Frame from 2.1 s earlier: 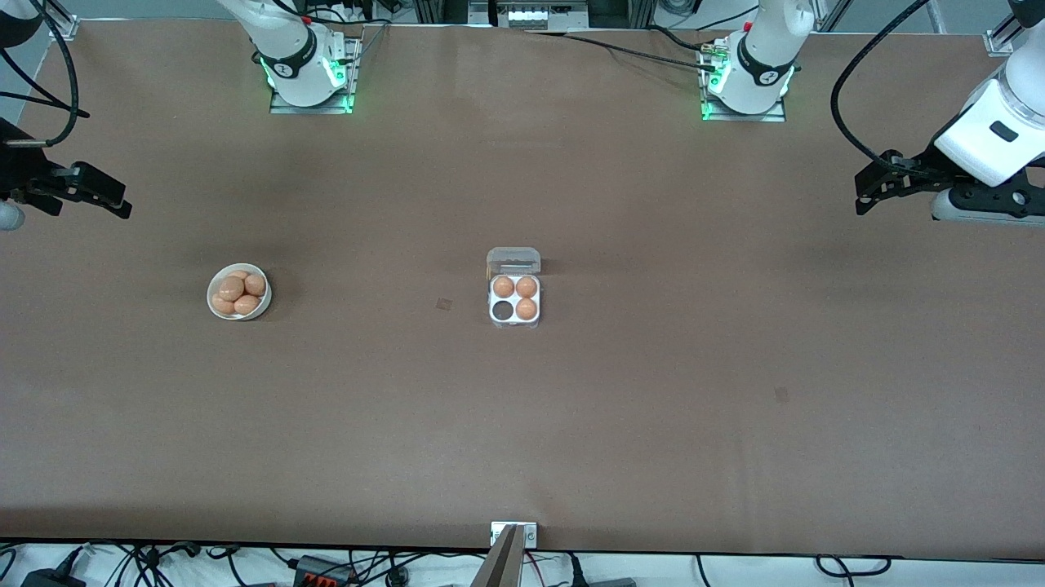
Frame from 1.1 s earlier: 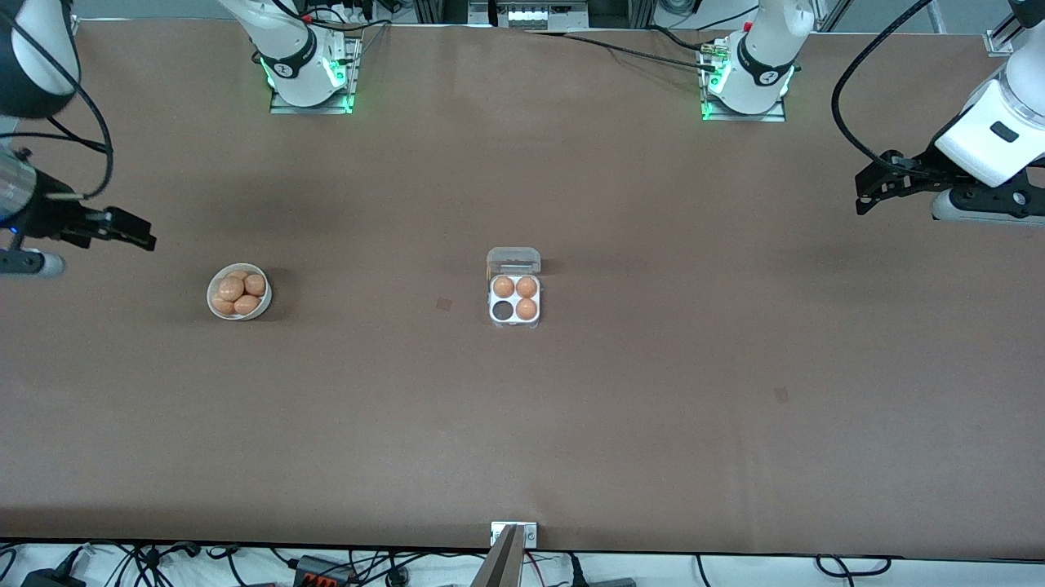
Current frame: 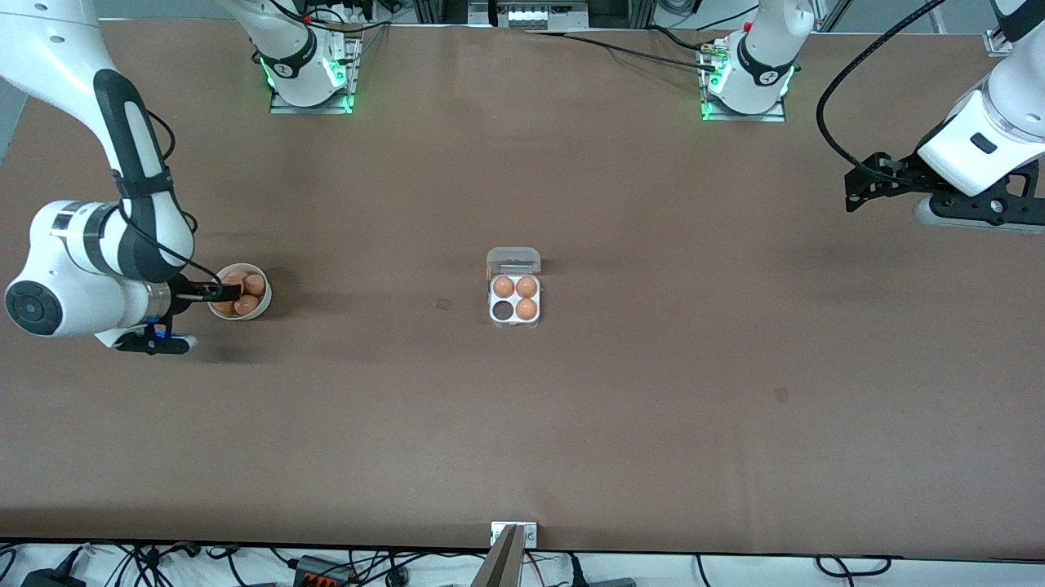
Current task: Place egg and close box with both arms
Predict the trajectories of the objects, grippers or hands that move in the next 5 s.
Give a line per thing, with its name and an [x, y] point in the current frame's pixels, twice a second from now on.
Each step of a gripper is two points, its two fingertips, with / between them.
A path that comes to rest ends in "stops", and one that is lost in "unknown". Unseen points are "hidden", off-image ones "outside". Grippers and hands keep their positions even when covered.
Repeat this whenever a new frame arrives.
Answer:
brown egg: [230, 289] [230, 289] [230, 289] [227, 291] [220, 297] [270, 318] [402, 324] [457, 330] [489, 328] [499, 317] [502, 311]
robot's left gripper: [861, 211]/[932, 217] [864, 209]/[935, 214] [867, 193]/[937, 198] [868, 192]/[939, 197] [868, 192]/[939, 197] [869, 192]/[939, 197] [866, 194]/[937, 199] [858, 202]/[926, 207] stops
robot's right gripper: [195, 285]/[239, 288] [211, 284]/[247, 286] [217, 283]/[247, 285] [223, 284]/[244, 285] [207, 291]/[229, 290] [249, 317]/[272, 311] [391, 326]/[413, 318] [447, 333]/[468, 326] [483, 330]/[503, 325] [495, 314]/[515, 310] [492, 313]/[516, 309]

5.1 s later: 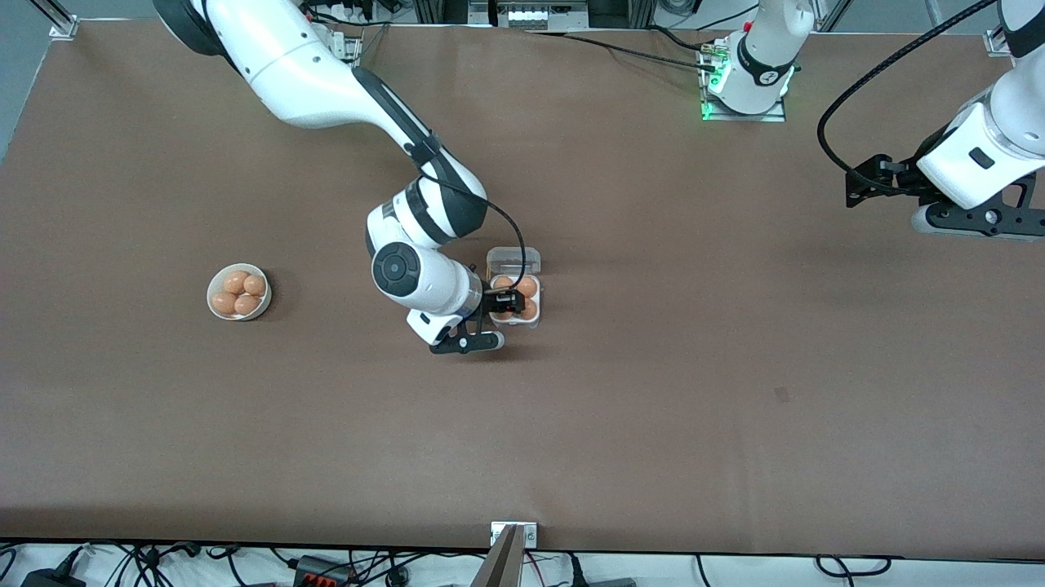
clear plastic egg box lid: [514, 261] [514, 261] [514, 261] [514, 261] [514, 261] [514, 261] [514, 261] [514, 261] [514, 276] [514, 290] [514, 297]
robot's left gripper: [861, 205]/[931, 211] [864, 207]/[925, 212] [885, 197]/[894, 198] [867, 186]/[868, 186] [766, 178]/[766, 178] [655, 205]/[656, 205] [562, 208]/[562, 208] [520, 223]/[520, 223] [524, 263]/[525, 263] [534, 265]/[534, 265] [639, 259]/[640, 259]
robot's right gripper: [487, 313]/[519, 309] [359, 316]/[411, 314] [221, 307]/[280, 311] [105, 293]/[167, 302] [36, 257]/[104, 263] [59, 230]/[123, 236] [56, 228]/[121, 233] [53, 228]/[119, 233] [58, 227]/[123, 232] stops

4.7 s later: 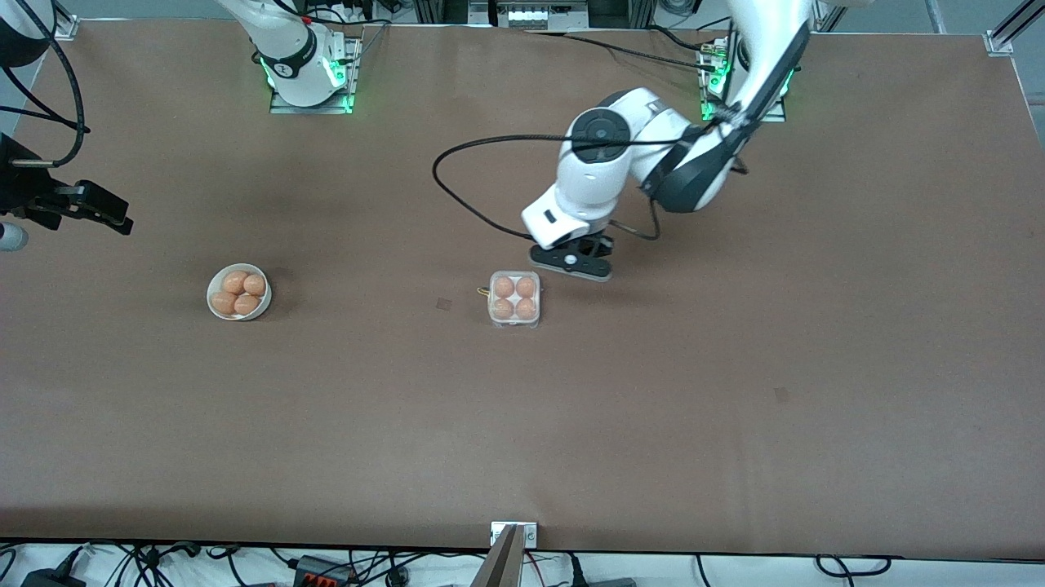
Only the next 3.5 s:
robot's left gripper: [569, 261]/[570, 261] [694, 260]/[695, 261] [764, 223]/[785, 227] [809, 184]/[876, 194] [845, 206]/[913, 212] [852, 192]/[920, 197] [860, 200]/[929, 204] unknown

